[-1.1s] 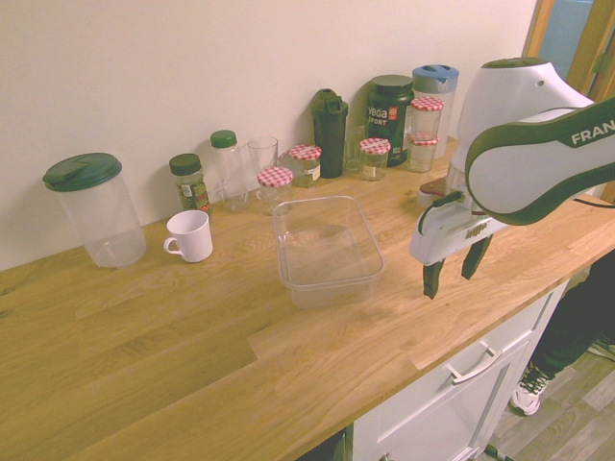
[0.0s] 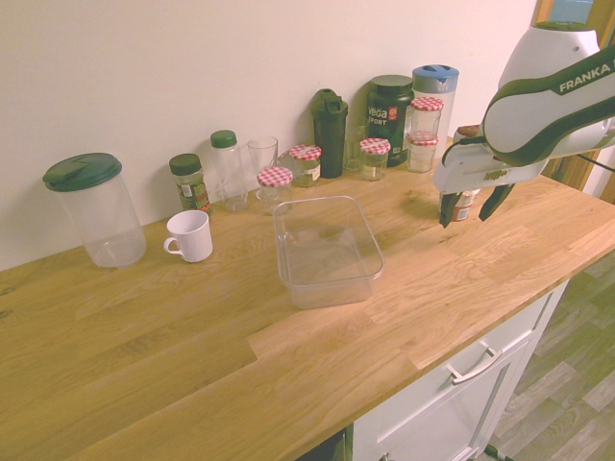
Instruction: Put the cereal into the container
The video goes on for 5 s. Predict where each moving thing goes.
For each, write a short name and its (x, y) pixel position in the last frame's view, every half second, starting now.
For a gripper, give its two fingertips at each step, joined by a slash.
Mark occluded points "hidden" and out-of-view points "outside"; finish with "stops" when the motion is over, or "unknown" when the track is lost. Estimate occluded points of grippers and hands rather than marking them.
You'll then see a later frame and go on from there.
small cereal cup: (458, 202) (458, 202) (458, 201) (452, 197) (449, 197) (446, 186) (415, 178) (372, 200) (340, 227) (330, 243) (332, 243)
robot gripper: (445, 227)/(482, 220) (446, 218)/(483, 212) (446, 210)/(482, 204) (437, 204)/(470, 197) (433, 202)/(466, 195) (430, 191)/(462, 184) (400, 185)/(432, 176) (357, 207)/(388, 195) (325, 235)/(355, 221) (314, 253)/(345, 235) (315, 255)/(349, 231)

